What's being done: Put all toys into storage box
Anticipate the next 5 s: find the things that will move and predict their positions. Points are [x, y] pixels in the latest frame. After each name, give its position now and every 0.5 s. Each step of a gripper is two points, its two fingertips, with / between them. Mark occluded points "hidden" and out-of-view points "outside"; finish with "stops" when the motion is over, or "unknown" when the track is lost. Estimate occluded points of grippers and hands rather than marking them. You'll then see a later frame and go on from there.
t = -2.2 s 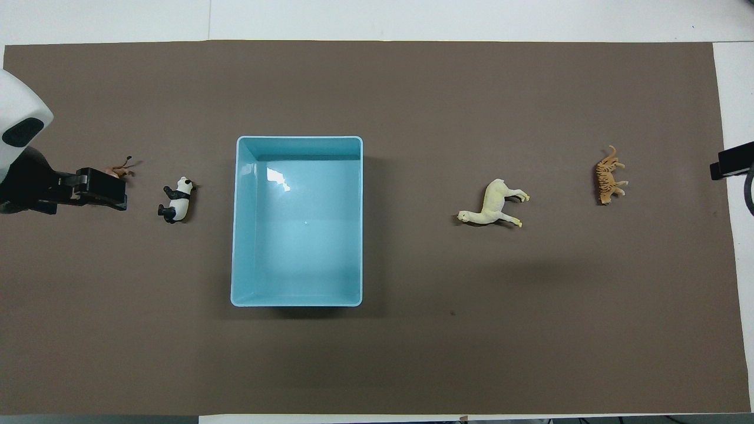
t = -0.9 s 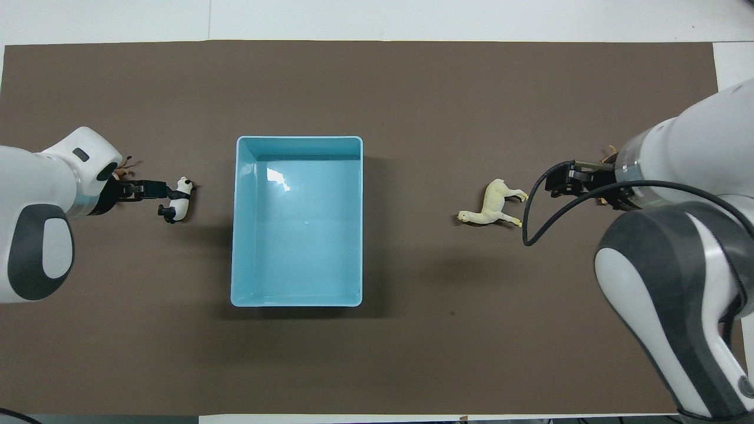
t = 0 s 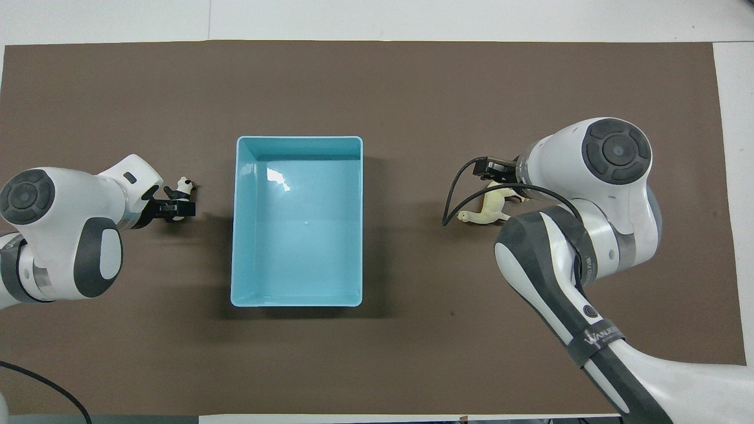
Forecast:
black and white toy panda: [177, 200] [177, 200] [177, 198] [178, 182] [229, 192] [292, 222] [303, 233] [303, 233] hidden hidden [300, 234]
cream toy llama: [495, 205] [495, 205] [495, 205] [493, 204] [500, 196] [524, 189] [482, 207] [396, 230] hidden hidden [326, 245]
robot's left gripper: [188, 208]/[146, 210] [193, 212]/[153, 213] [187, 211]/[165, 211] [186, 201]/[163, 202] [226, 188]/[198, 194] [292, 222]/[248, 231] [196, 194]/[145, 200] [103, 182]/[53, 178] [83, 175]/[34, 170] [106, 177]/[61, 172] [108, 182]/[64, 178]
robot's right gripper: [528, 188]/[484, 175] [513, 200]/[472, 186] [509, 207]/[471, 192] [499, 207]/[475, 196] [499, 201]/[482, 194] [539, 183]/[518, 177] [504, 196]/[480, 190] [374, 229]/[352, 223] [337, 221]/[318, 217] [350, 225]/[309, 215] [440, 168]/[388, 159]

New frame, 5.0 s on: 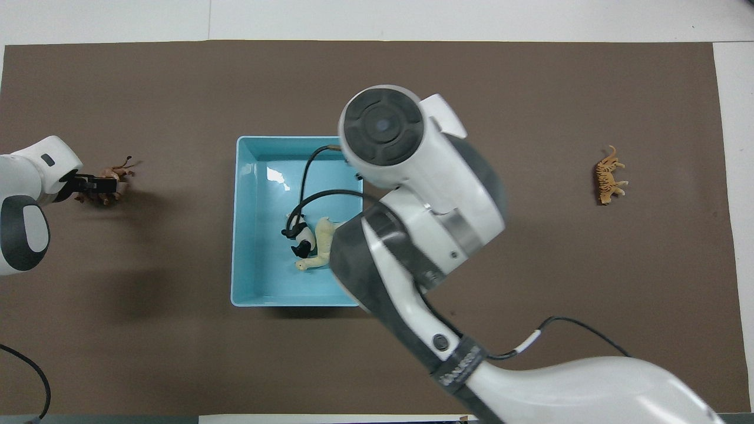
brown toy lion: [106, 185] [106, 185] [108, 186] [108, 185] [110, 183] [105, 171] [177, 168] [255, 179] [283, 188] stops
orange toy tiger: [609, 177] hidden [609, 177] [609, 177] [609, 177] [610, 176] [615, 169] [604, 157] [570, 148] [441, 180] hidden
robot's left gripper: [108, 181]/[63, 177] [111, 187]/[67, 183] [114, 192]/[72, 188] [105, 188]/[73, 186] [105, 187]/[73, 186] [102, 173]/[69, 174] [172, 163]/[136, 173] [289, 191]/[258, 207] [279, 182]/[235, 206] [190, 182]/[135, 203] [139, 198]/[74, 207]
robot's right gripper: [420, 177]/[370, 166] [582, 133]/[525, 130] [631, 164]/[582, 164] [646, 186]/[601, 189] [632, 181]/[590, 185] [618, 179]/[594, 181] [609, 175]/[595, 177] [624, 159]/[608, 161] [561, 157]/[542, 155] [439, 188]/[421, 184] [343, 207]/[325, 205]

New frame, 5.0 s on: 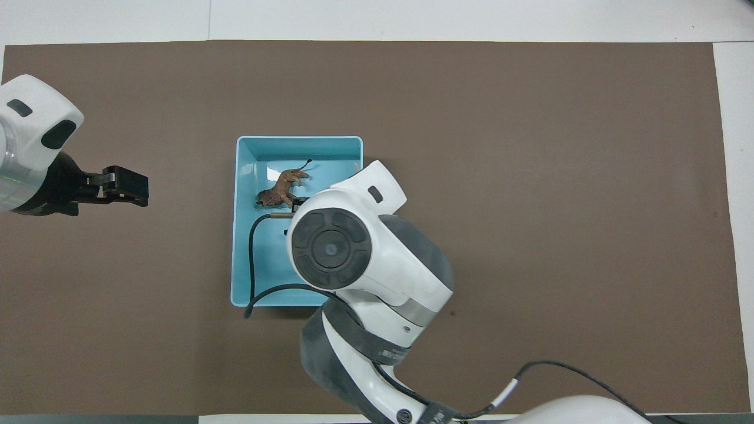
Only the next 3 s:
robot's left gripper: [141, 197]/[77, 206] [136, 202]/[71, 207] [139, 205]/[75, 206] [140, 205]/[77, 204] [134, 203]/[70, 203] [121, 199]/[56, 200] [108, 197]/[43, 198]
robot's right gripper: [349, 207]/[332, 205] [322, 206]/[298, 203] [365, 174]/[319, 164] [551, 109]/[491, 108] [707, 128]/[642, 127] [733, 181]/[662, 179] [737, 178]/[669, 175]

